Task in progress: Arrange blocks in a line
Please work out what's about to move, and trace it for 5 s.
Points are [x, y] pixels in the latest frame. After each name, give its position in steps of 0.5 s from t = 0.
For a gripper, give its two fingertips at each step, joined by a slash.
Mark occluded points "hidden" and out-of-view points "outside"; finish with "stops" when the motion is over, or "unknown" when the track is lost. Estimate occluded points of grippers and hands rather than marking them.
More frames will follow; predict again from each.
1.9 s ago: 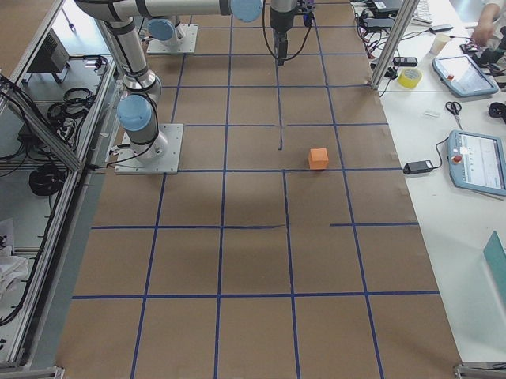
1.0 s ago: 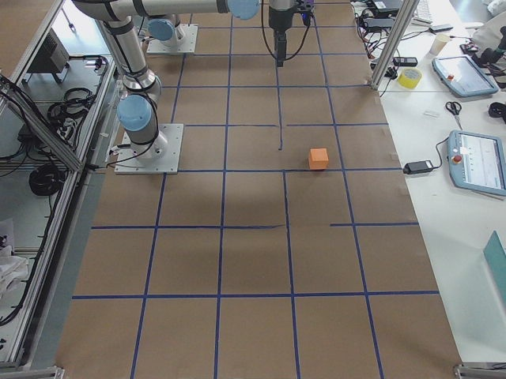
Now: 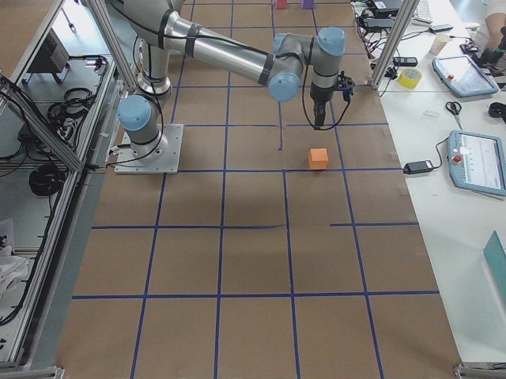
orange block: [318, 159] [318, 159] [318, 159] [317, 153] [316, 129] [313, 109] [305, 97] [298, 85] [292, 76] stops
robot's right gripper: [316, 110]/[316, 128] [324, 138]/[325, 154] [320, 147]/[321, 164] [320, 153]/[321, 166] [320, 140]/[320, 151] [313, 95]/[313, 104] [299, 78]/[298, 86] [295, 73]/[294, 80] [294, 73]/[293, 81] [297, 64]/[297, 77] [304, 62]/[304, 77]

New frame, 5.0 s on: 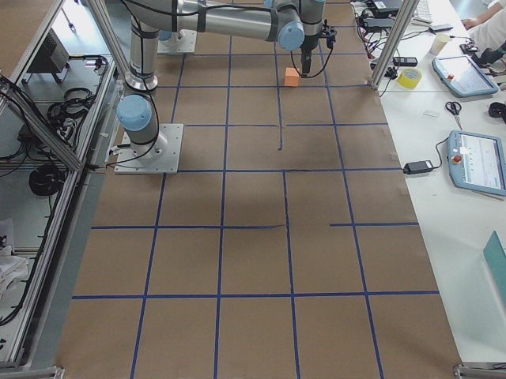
orange block: [292, 77] [292, 77] [292, 77] [292, 76] [292, 76] [292, 75] [299, 59] hidden hidden hidden hidden
robot's left gripper: outside [299, 25]/[301, 35] [301, 59]/[302, 70] [299, 67]/[299, 79] [294, 69]/[294, 80] [292, 71]/[292, 79] [296, 60]/[298, 66] [302, 22]/[306, 28] outside outside outside
robot's right gripper: [304, 62]/[304, 77] [295, 61]/[295, 78] [285, 53]/[287, 67] stops

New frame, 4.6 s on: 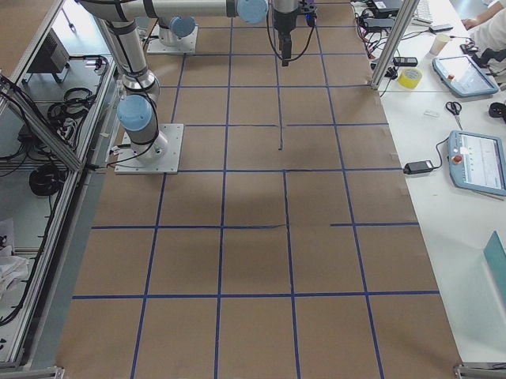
robot's left gripper: outside outside outside outside outside outside/[295, 0] outside/[294, 2] stops

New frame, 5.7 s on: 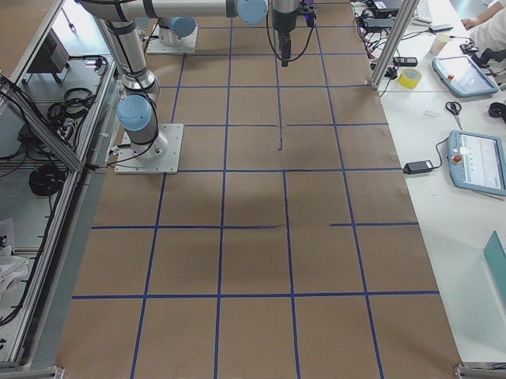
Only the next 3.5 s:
robot's left gripper: outside/[295, 4] outside outside outside outside outside outside outside

